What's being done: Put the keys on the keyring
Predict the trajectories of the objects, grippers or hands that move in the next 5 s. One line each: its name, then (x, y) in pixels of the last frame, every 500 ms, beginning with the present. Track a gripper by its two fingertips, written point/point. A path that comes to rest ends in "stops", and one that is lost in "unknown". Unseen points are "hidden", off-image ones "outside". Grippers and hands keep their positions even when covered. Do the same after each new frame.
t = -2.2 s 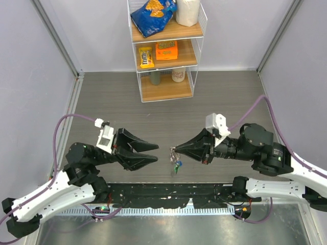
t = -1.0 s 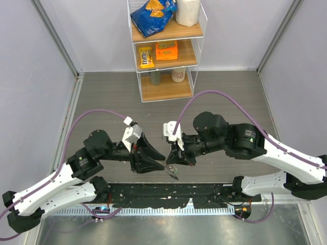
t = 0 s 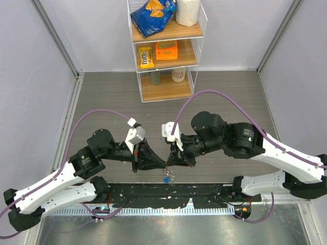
metal keyring holder with blue and green tagged keys: (168, 176) (166, 179) (164, 182) (150, 197) (149, 196) (157, 190) (151, 188) stops
robot's left gripper: (165, 165)/(165, 165) (166, 163)/(166, 163) (162, 171)/(162, 171) (145, 191)/(144, 191) (143, 191)/(143, 191) (155, 179)/(155, 179) (146, 180)/(146, 180) stops
robot's right gripper: (167, 164)/(167, 164) (171, 164)/(171, 155) (179, 157)/(183, 144) (178, 159)/(184, 146) (175, 147)/(186, 137) (171, 152)/(180, 147) (165, 163)/(171, 154) (170, 159)/(174, 152) (171, 159)/(173, 154) (170, 156)/(172, 153) (172, 154)/(172, 153)

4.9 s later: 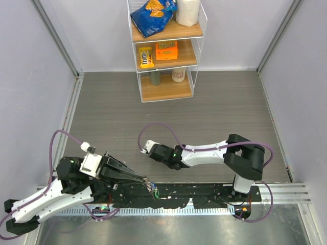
metal keyring holder with blue and green tagged keys: (151, 188) (151, 188) (152, 188) (153, 189) (156, 188) (157, 187) (156, 184) stops
key with black tag: hidden hidden (179, 166) (174, 168) (166, 170) (161, 171) (157, 172) (156, 173) (156, 174) (156, 173) (157, 170)
robot's left gripper: (144, 179)/(144, 179) (144, 179)/(144, 179) (146, 179)/(146, 179) (148, 180)/(148, 180) (151, 180)/(151, 180) (150, 176)/(150, 176) (151, 174)/(151, 174) stops
robot's right gripper: (172, 154)/(172, 153) (172, 148)/(172, 148) (177, 155)/(177, 154) (172, 163)/(172, 162) (167, 170)/(167, 169) (159, 172)/(159, 172) (157, 173)/(157, 173) (156, 175)/(156, 174) (156, 175)/(156, 175) (156, 173)/(156, 173) (158, 169)/(158, 169)

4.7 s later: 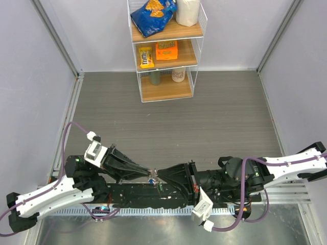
metal keyring holder with blue and green tagged keys: (156, 181) (157, 183) (155, 184) (155, 183) (156, 183) (156, 182) (157, 182) (160, 185) (161, 189) (153, 190) (153, 187)
key with black tag: (156, 173) (158, 168) (158, 169) (158, 170) (158, 171) (159, 171) (159, 172) (160, 175) (162, 177) (160, 181) (154, 180)
robot's left gripper: (149, 172)/(149, 172) (150, 173)/(150, 173) (149, 173)/(149, 173) (149, 173)/(149, 173) (150, 173)/(150, 173) (150, 172)/(150, 172) (151, 172)/(151, 172) (155, 175)/(155, 175) (155, 181)/(155, 181) (150, 183)/(148, 186) (147, 177)/(143, 185)
robot's right gripper: (157, 173)/(157, 172) (158, 167)/(158, 167) (158, 171)/(158, 170) (158, 173)/(158, 173) (158, 173)/(158, 173) (158, 173)/(158, 173) (159, 173)/(159, 172) (161, 175)/(161, 175) (164, 181)/(164, 180) (162, 183)/(162, 183) (157, 181)/(157, 181)

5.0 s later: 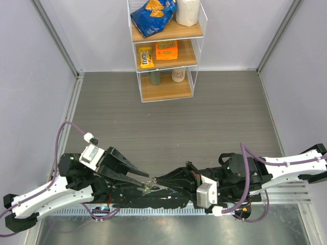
metal keyring holder with blue and green tagged keys: (153, 187) (155, 179) (152, 177) (152, 175) (152, 172) (153, 170) (153, 168) stops
key with black tag: (154, 180) hidden hidden hidden hidden hidden (155, 187) stops
robot's left gripper: (147, 176)/(143, 184) (152, 168)/(149, 176) (152, 166)/(151, 170) (153, 165)/(153, 166) (155, 162)/(155, 162) (156, 157)/(156, 157) (157, 152)/(157, 152) (150, 148)/(150, 148) (140, 140)/(144, 145) (133, 139)/(141, 147) (133, 140)/(142, 148)
robot's right gripper: (156, 180)/(156, 180) (153, 170)/(153, 169) (153, 168)/(153, 167) (154, 166)/(154, 166) (155, 164)/(155, 163) (158, 165)/(158, 163) (161, 164)/(161, 161) (161, 163)/(163, 152) (160, 176)/(165, 165) (156, 164)/(166, 158) (151, 161)/(160, 158)

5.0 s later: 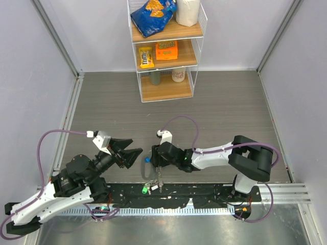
metal keyring holder with blue and green tagged keys: (151, 168) (154, 159) (154, 149) (152, 148) (153, 159) (153, 165) (153, 165) (153, 165) (153, 165) (153, 167) (151, 170)
key with black tag: (155, 187) (165, 175) (168, 162) (167, 155) (167, 161) (168, 164) (168, 165) (168, 166) (168, 166) (168, 167) (168, 169)
robot's right gripper: (151, 161)/(159, 158) (154, 153)/(155, 153) (154, 134)/(154, 134) (151, 140)/(151, 140) (144, 153)/(150, 148) (162, 153)/(170, 146) (165, 163)/(173, 156) (153, 161)/(159, 152) (149, 166)/(155, 155) (150, 168)/(154, 160) (151, 164)/(151, 163)

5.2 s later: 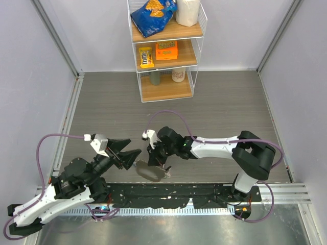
metal keyring holder with blue and green tagged keys: (151, 171) (151, 158) (152, 140) (152, 133) (148, 137) (146, 139) (142, 136) (139, 133) (136, 131) (135, 133) (133, 136)
key with black tag: (168, 169) (167, 167) (169, 156) (169, 153) (166, 155) (163, 155) (161, 152) (158, 149) (155, 148) (155, 150) (154, 151)
robot's left gripper: (131, 140)/(140, 149) (128, 140)/(137, 149) (126, 139)/(135, 149) (129, 134)/(138, 147) (135, 133)/(142, 147) (144, 141)/(145, 145) (144, 144)/(144, 144) (137, 135)/(137, 135) (136, 135)/(136, 135) (134, 138)/(134, 138) (132, 140)/(132, 140)
robot's right gripper: (149, 164)/(149, 163) (151, 151)/(151, 151) (157, 134)/(158, 133) (159, 126)/(159, 126) (154, 131)/(155, 130) (151, 133)/(151, 133) (153, 136)/(154, 130) (173, 136)/(180, 124) (166, 148)/(172, 135) (160, 153)/(162, 138) (153, 155)/(154, 141)

